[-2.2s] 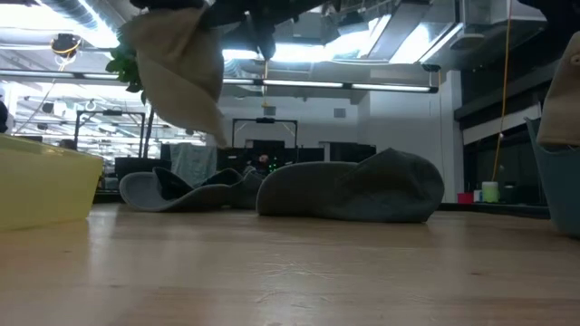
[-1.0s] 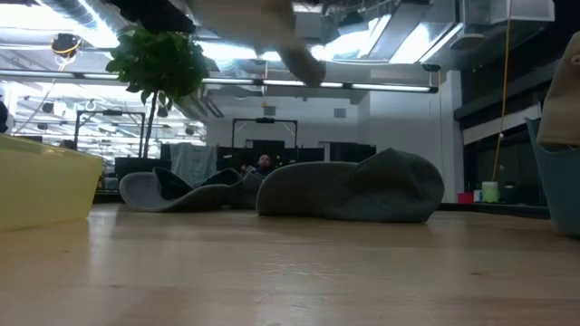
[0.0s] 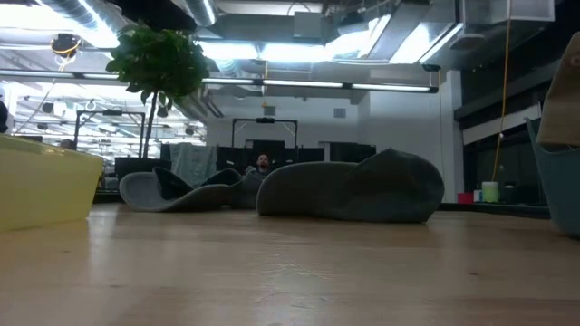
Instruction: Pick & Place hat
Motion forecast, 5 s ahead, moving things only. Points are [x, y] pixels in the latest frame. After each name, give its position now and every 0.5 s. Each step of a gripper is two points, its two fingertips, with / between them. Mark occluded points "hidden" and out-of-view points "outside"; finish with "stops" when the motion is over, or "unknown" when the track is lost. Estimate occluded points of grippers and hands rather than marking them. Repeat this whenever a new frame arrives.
tan baseball cap: hidden hidden hidden [569, 14] [569, 25] [567, 73] [566, 100] stops
robot's right gripper: outside outside outside outside outside outside outside outside outside outside [356, 54]/[361, 58]

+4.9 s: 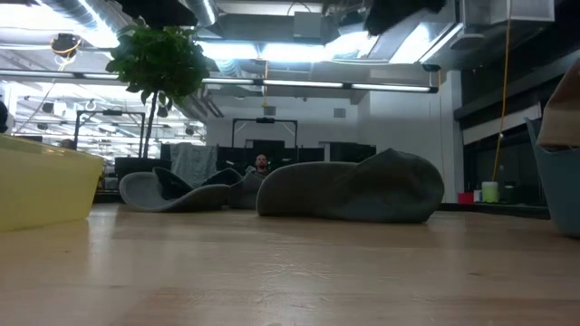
gray baseball cap: [352, 187] [352, 187] [352, 187] [352, 187] [352, 187] [334, 170] [305, 140] [298, 133] [278, 109] [254, 80] [230, 51]
robot's left gripper: [197, 32]/[194, 28] [193, 39]/[189, 35] [193, 39]/[190, 35] [185, 52]/[182, 48] [184, 55]/[180, 51] [182, 57]/[178, 54] [172, 54]/[166, 50] [163, 81]/[163, 81] [151, 53]/[149, 52] [161, 40]/[129, 32] [200, 56]/[176, 63]
robot's right gripper: [366, 32]/[370, 36] [348, 132]/[349, 127] [345, 143]/[343, 138] [319, 153]/[324, 149] [321, 193]/[326, 183] [315, 181]/[316, 180] [267, 109]/[269, 109] [265, 89]/[267, 88] [214, 37]/[215, 38] outside outside

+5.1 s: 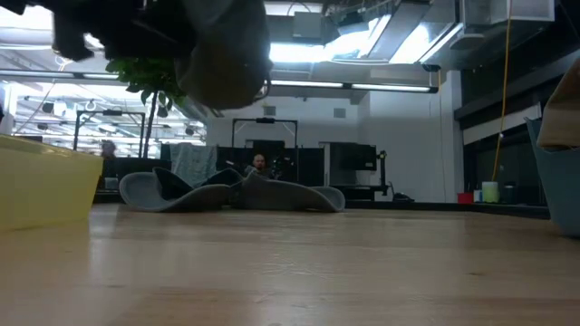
gray baseball cap: [225, 45] [216, 27] [216, 33] [222, 47] [203, 53] [203, 65] [153, 82] [125, 102] [114, 106] [116, 86] [117, 67]
robot's left gripper: [206, 55]/[188, 66] [213, 40]/[212, 54] [212, 44]/[212, 45] [188, 33]/[188, 35] [172, 29]/[172, 31] [169, 30]/[169, 31] [173, 32]/[172, 34] [180, 33]/[179, 35] outside outside outside
robot's right gripper: outside outside outside outside [253, 9]/[263, 16] [259, 15]/[282, 36] [273, 20]/[296, 45] [238, 22]/[257, 47] [212, 35]/[231, 69] outside/[183, 29] outside/[166, 2]

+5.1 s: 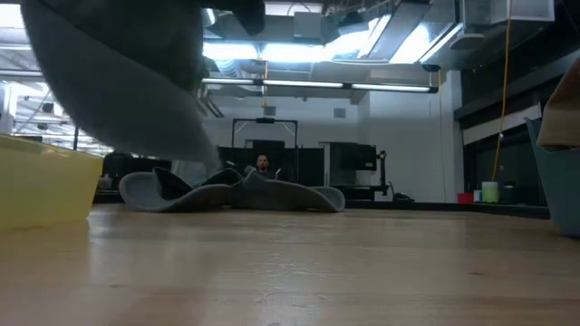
gray baseball cap: [118, 63] [152, 84] [175, 92] [170, 87] [158, 81] [147, 74] [98, 51] [50, 38] [14, 71] [7, 87] [5, 80]
yellow plastic bin: [41, 183] [41, 183] [41, 183] [41, 183] [41, 183] [41, 183] [35, 183] [29, 184] stops
robot's left gripper: outside outside/[175, 0] [167, 4]/outside [179, 24]/[171, 7] [178, 18]/[176, 15] [165, 15]/[165, 14] outside outside outside outside outside
robot's right gripper: outside/[166, 1] [174, 11]/[175, 13] [196, 36]/[198, 38] [188, 20]/[190, 21] [181, 11]/[186, 15] outside/[171, 5] outside outside outside/[183, 1] outside/[176, 1] outside

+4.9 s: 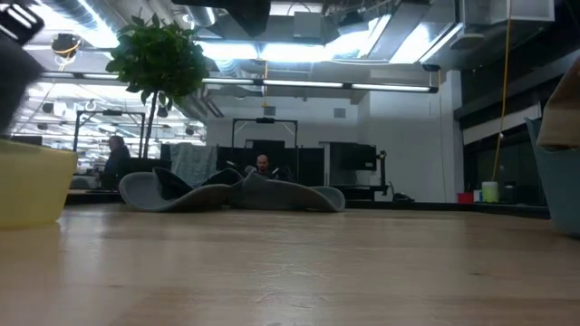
gray baseball cap: [7, 83] [5, 87] [12, 117] [12, 130] [11, 132] [11, 132] [11, 137] [12, 144] [16, 149] [35, 149] [54, 149]
yellow plastic bin: [27, 184] [27, 184] [27, 184] [27, 184] [27, 184] [27, 184] [27, 184] [27, 184] [31, 183] [49, 180] [68, 177]
robot's left gripper: outside outside outside outside outside outside outside outside outside outside [4, 174]/[3, 174]
robot's right gripper: outside outside outside outside/[177, 8] outside/[187, 26] outside/[192, 33] [173, 7]/[191, 40] [205, 81]/[217, 104] [222, 139]/[234, 138] [247, 205]/[240, 193] [242, 153]/[233, 160]

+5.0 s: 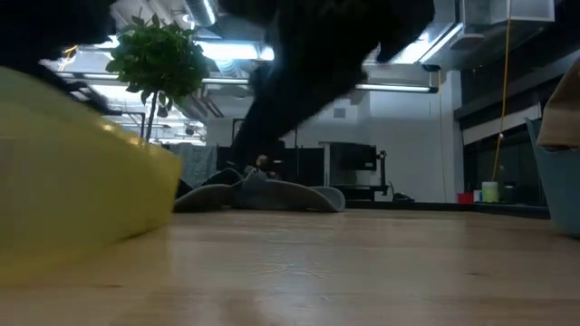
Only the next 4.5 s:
gray baseball cap: [54, 149] [87, 152] [120, 155] [152, 158] stops
yellow plastic bin: [68, 177] [93, 180] [118, 183] [143, 186] stops
robot's left gripper: [4, 174]/[3, 174] [189, 134]/[189, 134] [212, 69]/[212, 69] [188, 88]/[188, 88] [172, 110]/[172, 110] [167, 135]/[167, 135] [152, 153]/[143, 157] [143, 174]/[120, 181] [144, 184]/[120, 188] [155, 192]/[141, 197]
robot's right gripper: [242, 153]/[233, 160] [281, 115]/[274, 112] [286, 111]/[286, 99] [237, 91]/[253, 86] [248, 113]/[269, 114] [258, 118]/[276, 114] [258, 119]/[276, 114] [259, 120]/[276, 116] stops

